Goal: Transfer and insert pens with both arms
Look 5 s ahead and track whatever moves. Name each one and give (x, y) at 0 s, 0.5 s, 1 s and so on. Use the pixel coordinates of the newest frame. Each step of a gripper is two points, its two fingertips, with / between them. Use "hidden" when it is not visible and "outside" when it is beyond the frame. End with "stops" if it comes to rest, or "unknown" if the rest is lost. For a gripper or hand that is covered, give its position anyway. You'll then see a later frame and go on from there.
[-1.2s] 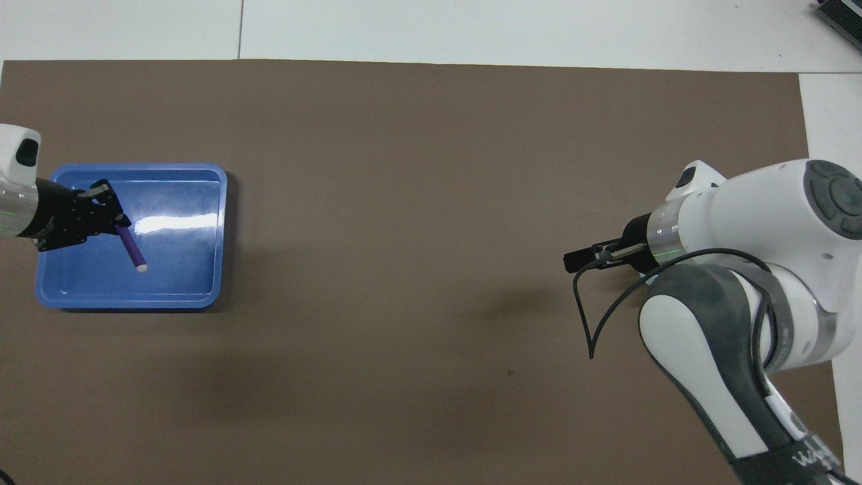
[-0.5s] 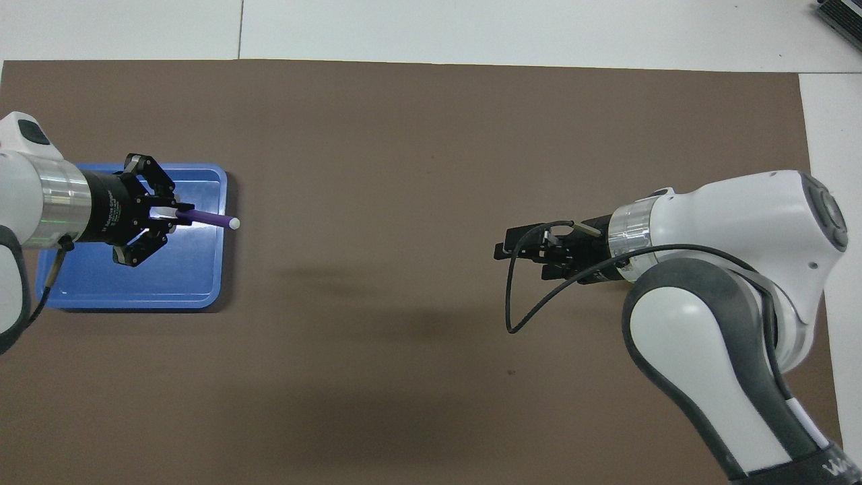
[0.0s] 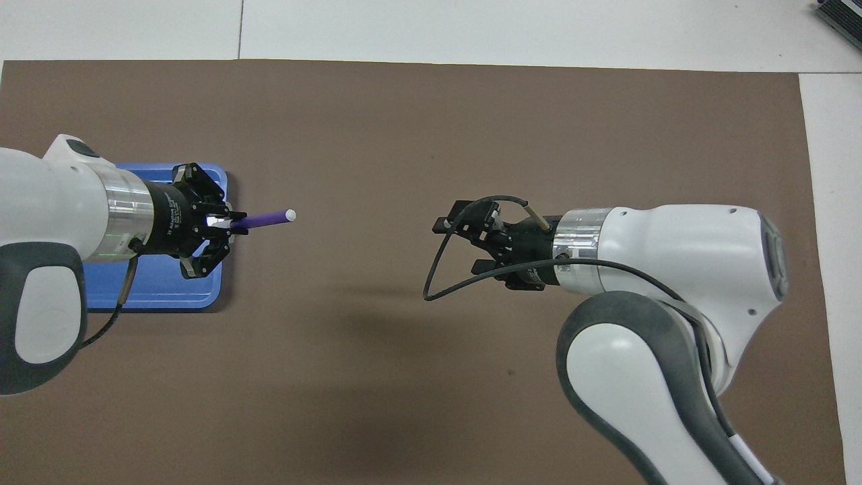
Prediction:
purple pen: (252, 221) (275, 233) (288, 247) (286, 258) (285, 261) (285, 261) (283, 261) (286, 263) (299, 267) (405, 285) (560, 289)
robot's left gripper: (238, 216)/(239, 228) (270, 235)/(273, 247) (274, 246)/(276, 258) (273, 254)/(275, 265) (272, 257)/(274, 269) (271, 258)/(273, 270) (268, 257)/(270, 269) (269, 248)/(274, 281) (270, 242)/(266, 309) (203, 265)/(160, 313) (110, 290)/(51, 314)
robot's right gripper: (474, 267)/(438, 228) (405, 277)/(371, 233) (357, 276)/(322, 228) (330, 278)/(292, 233) (318, 267)/(291, 235) (310, 258)/(295, 241) (307, 253)/(300, 244) (307, 252)/(300, 243) (324, 254)/(315, 248) (420, 278)/(410, 277) (574, 267)/(566, 272)

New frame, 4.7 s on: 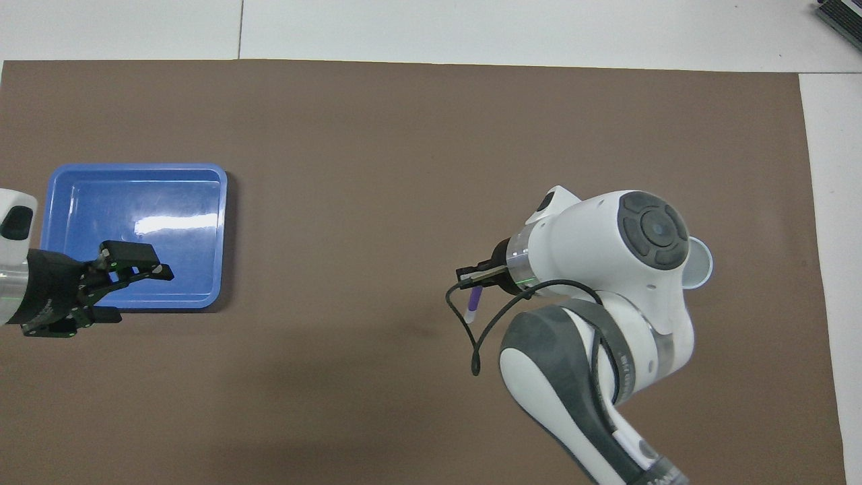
purple pen: (474, 296) (593, 286) hidden hidden hidden hidden hidden hidden hidden (672, 257) (672, 257)
robot's left gripper: (163, 273)/(115, 312) (79, 298)/(16, 312) (27, 292)/outside (4, 273)/outside (13, 260)/outside (18, 239)/outside (88, 230)/(14, 221) (122, 216)/(50, 212) (109, 220)/(38, 217) (98, 229)/(28, 229) (94, 228)/(24, 228)
robot's right gripper: (482, 277)/(472, 280) (634, 262)/(627, 269) (686, 230)/(680, 239) (681, 234)/(675, 243) (688, 220)/(664, 255) (703, 214)/(665, 257) (701, 249)/(648, 280) (702, 242)/(644, 265) (686, 236)/(629, 260) (690, 235)/(632, 258) (702, 234)/(643, 254)

